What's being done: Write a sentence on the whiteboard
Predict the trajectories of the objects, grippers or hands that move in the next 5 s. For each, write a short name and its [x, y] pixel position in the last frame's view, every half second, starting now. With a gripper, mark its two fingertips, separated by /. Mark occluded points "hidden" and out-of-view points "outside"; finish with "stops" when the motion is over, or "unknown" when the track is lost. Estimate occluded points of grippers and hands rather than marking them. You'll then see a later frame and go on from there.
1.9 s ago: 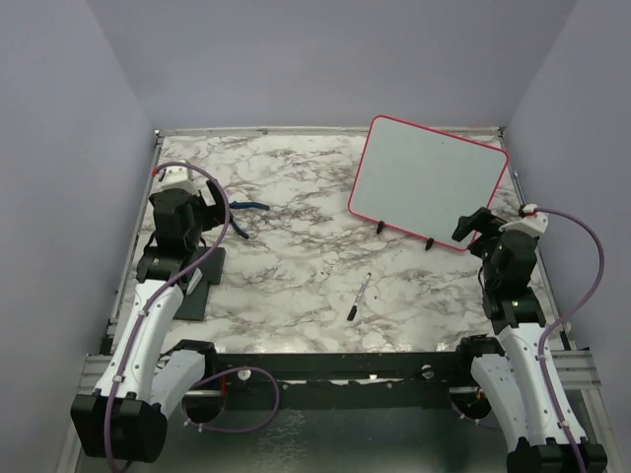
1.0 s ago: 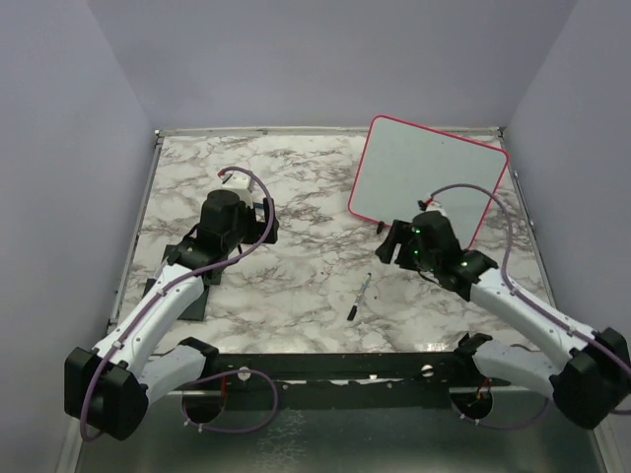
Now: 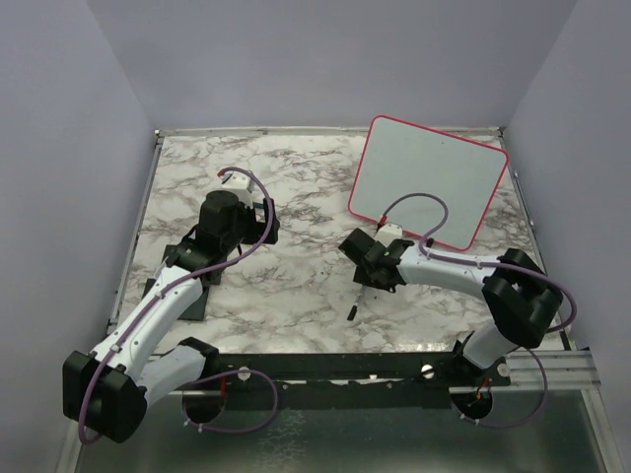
white marker pen: [361, 294] [362, 296] [355, 267] [346, 237] [340, 229] [336, 228] [334, 230] [334, 231] [338, 232] [342, 234] [343, 239]
black marker cap: [352, 312] [357, 315] [349, 285] [338, 255] [332, 249] [327, 250] [325, 251] [324, 251] [328, 253] [331, 255] [332, 259]
robot's left gripper: [245, 219]/[278, 223] [245, 219]/[278, 223] [273, 224]/[301, 233] [321, 243]/[333, 259] [320, 247]/[334, 259] [322, 252]/[332, 259] [328, 255]/[329, 256] [328, 257]/[329, 257] [331, 256]/[332, 257] [336, 263]/[336, 264] [337, 266]/[337, 267]
robot's right gripper: [362, 277]/[377, 281] [366, 280]/[370, 281] [363, 252]/[364, 253] [352, 206]/[353, 206] [346, 206]/[346, 206] [340, 212]/[341, 213] [337, 215]/[337, 216] [337, 207]/[365, 216] [356, 208]/[374, 204] [348, 240]/[351, 231] [343, 230]/[344, 225]

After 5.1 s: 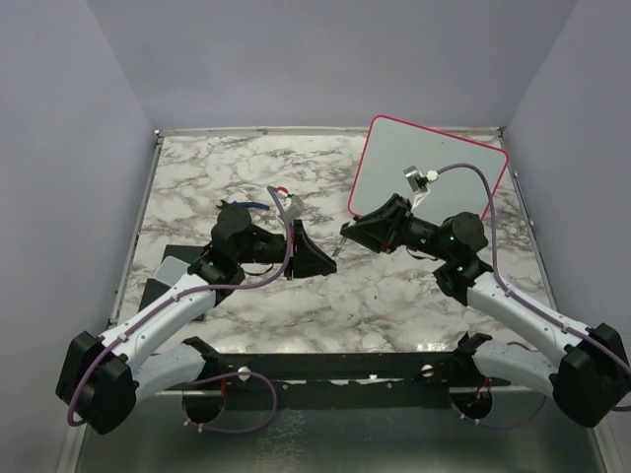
white marker pen: [343, 239] [352, 243] [358, 244] [364, 243] [392, 211] [415, 207] [415, 192] [400, 175] [389, 157] [383, 144] [383, 139]
black marker cap: [332, 260] [339, 263] [343, 263] [348, 262] hidden hidden hidden hidden [296, 274] stops
robot's left gripper: [337, 267]/[337, 268] [343, 272]/[343, 273] [346, 271]/[346, 272] [351, 271]/[351, 273] [347, 295]/[347, 296] [324, 261]/[325, 262] [294, 257]/[296, 257] [283, 260]/[306, 265] [274, 243]/[305, 249] [270, 236]/[301, 242] [270, 234]/[301, 240]
robot's right gripper: [342, 229]/[342, 226] [352, 230]/[352, 229] [360, 230]/[361, 230] [366, 230]/[366, 229] [402, 194]/[403, 193] [426, 192]/[427, 192] [422, 181]/[423, 180] [401, 166]/[402, 166] [390, 141]/[391, 141] [383, 131]/[384, 131] [386, 124]/[388, 124]

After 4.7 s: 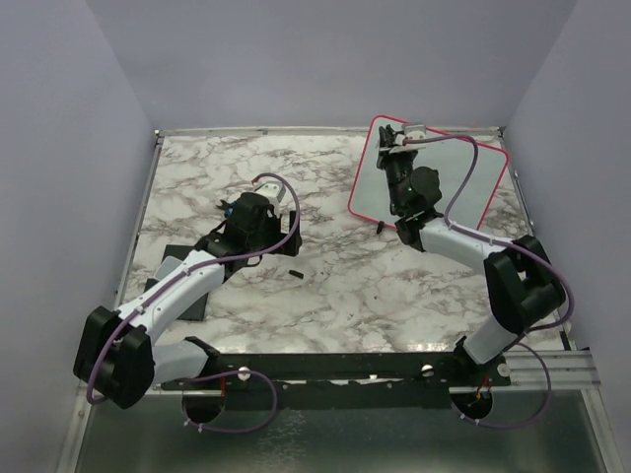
robot's right gripper: [384, 126]/[386, 126] [386, 123]/[387, 122] [387, 121]/[388, 121] [386, 123]/[387, 123] [386, 124]/[388, 124] [386, 124]/[388, 124] [386, 129]/[387, 129] [385, 133]/[386, 133] [384, 135]/[385, 135] [387, 139]/[388, 139] [389, 139]/[390, 139]

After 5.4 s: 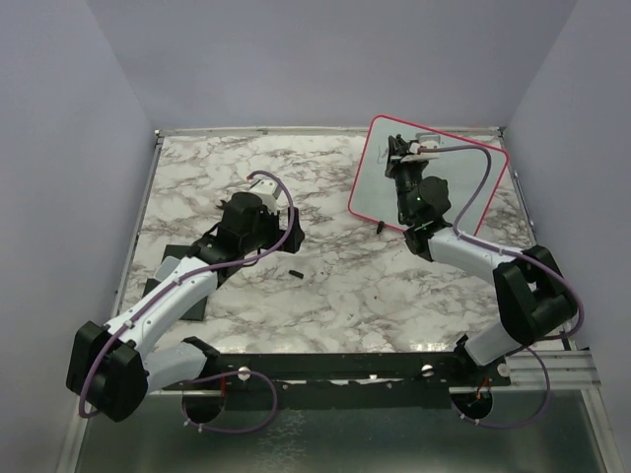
white marker pen: [389, 149] [411, 155] [441, 169] [457, 175] [457, 175] [457, 175] [458, 176] [455, 179] [445, 182] [430, 186] [407, 186]
red-framed whiteboard: [428, 182] [428, 182] [428, 182] [428, 182] [428, 182] [428, 182] [421, 188] [409, 198] [397, 209] [392, 214] [392, 214]
robot's left gripper: [273, 228]/[304, 235] [322, 205]/[345, 213] [360, 232]/[381, 239] [365, 236]/[381, 240] [372, 231]/[383, 234] [377, 228]/[384, 230] [375, 230]/[378, 231] [359, 253]/[362, 253] [353, 274]/[363, 273] [342, 285]/[368, 289] [304, 216]/[330, 220]
robot's right gripper: [393, 136]/[394, 136] [414, 141]/[415, 141] [451, 158]/[452, 158] [468, 163]/[469, 163] [469, 164]/[470, 164] [469, 164]/[470, 164] [469, 164]/[470, 165] [469, 166]/[470, 166] [462, 169]/[463, 169] [438, 173]/[439, 173] [416, 172]/[417, 172]

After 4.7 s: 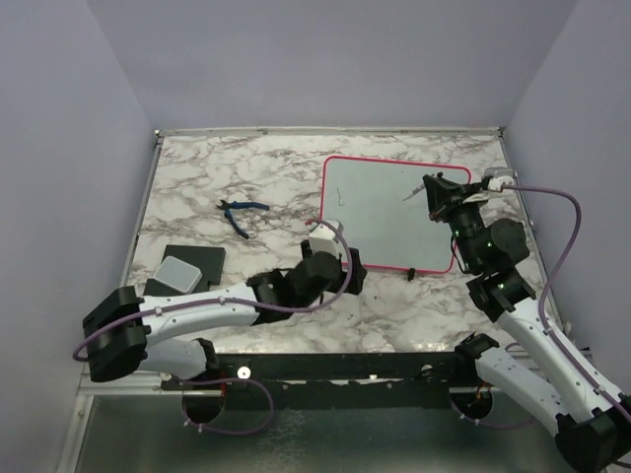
white marker pen: [421, 188] [397, 185] [362, 191] [359, 191] stops
robot's left gripper: [335, 265]/[365, 271] [301, 200]/[324, 204] [311, 196]/[327, 199] [321, 194]/[331, 196] [329, 197]/[334, 198] stops
robot's right gripper: [430, 174]/[431, 174] [402, 172]/[403, 172] [365, 177]/[366, 177] [358, 176]/[359, 175] [357, 176]/[358, 175] [356, 177]/[357, 176] [357, 175]/[358, 175] [353, 175]/[354, 175] [353, 180]/[354, 180] [357, 180]/[359, 180] [358, 180]/[359, 179]

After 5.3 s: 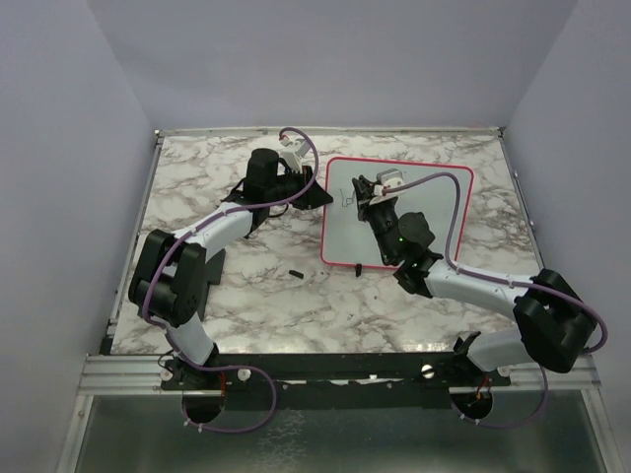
white marker pen: [356, 188] [357, 187] [361, 187] [360, 189] [359, 189] [359, 189] [363, 193] [364, 195] [364, 193] stops
robot's right gripper: [356, 177]/[357, 177] [356, 177]/[357, 176] [362, 176]/[363, 176] [360, 177]/[362, 177] [360, 177]/[361, 177] [360, 177]/[361, 176] [364, 182]/[365, 182] [365, 183]/[366, 183] [366, 179]/[368, 179] [367, 177]/[368, 177] [373, 177]/[374, 177]

